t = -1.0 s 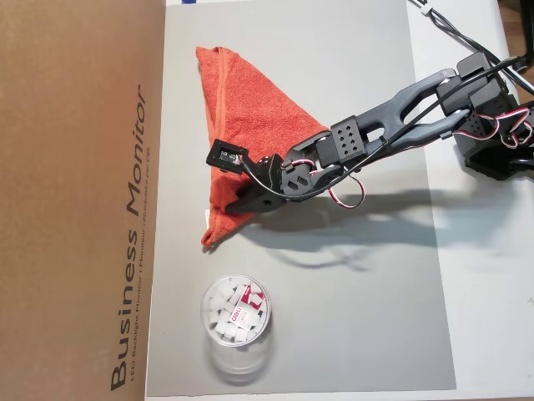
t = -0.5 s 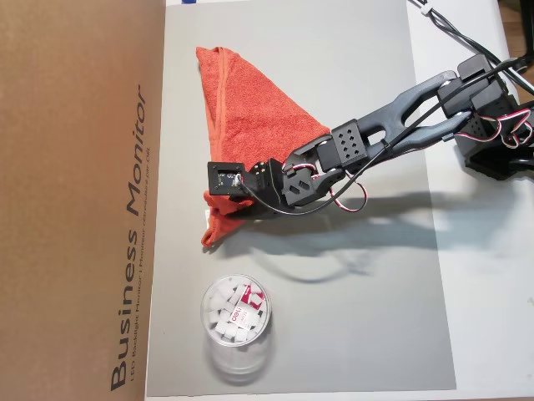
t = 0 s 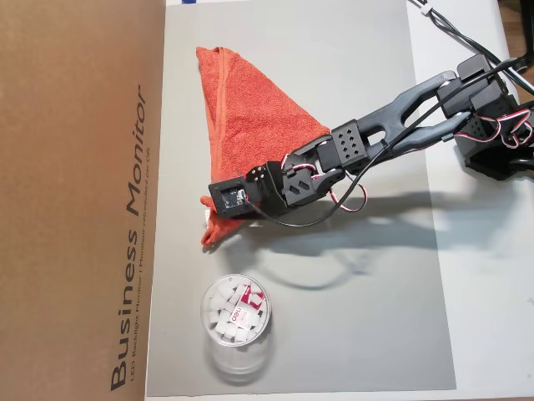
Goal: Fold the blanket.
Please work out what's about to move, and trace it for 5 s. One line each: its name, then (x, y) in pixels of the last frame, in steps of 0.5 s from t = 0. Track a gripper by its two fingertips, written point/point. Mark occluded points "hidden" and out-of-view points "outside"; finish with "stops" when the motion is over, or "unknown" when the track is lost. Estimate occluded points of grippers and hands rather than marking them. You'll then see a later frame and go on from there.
gripper: (228, 215)/(225, 205) (231, 225)/(227, 214) (225, 228)/(218, 213) (232, 249)/(225, 234) (232, 250)/(226, 235) (223, 249)/(216, 232) (212, 213)/(206, 195) (201, 155)/(198, 136) (215, 109)/(214, 90) (231, 86)/(231, 85) (258, 69)/(258, 69)

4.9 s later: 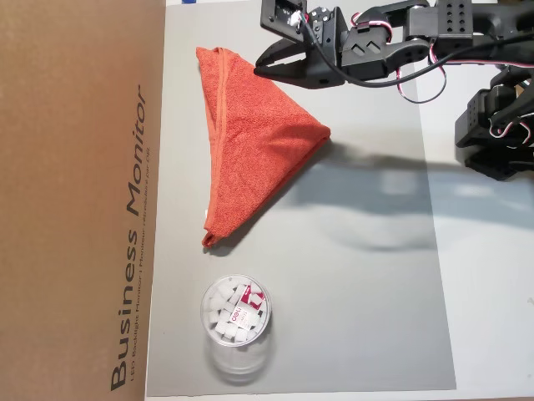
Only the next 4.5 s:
gripper: (253, 69)/(253, 69) (286, 65)/(286, 65) (323, 74)/(323, 74) (348, 87)/(348, 87) (364, 98)/(364, 98) (367, 106)/(367, 106) (365, 115)/(365, 115) (365, 126)/(365, 126) (376, 135)/(376, 135) (394, 142)/(394, 142)

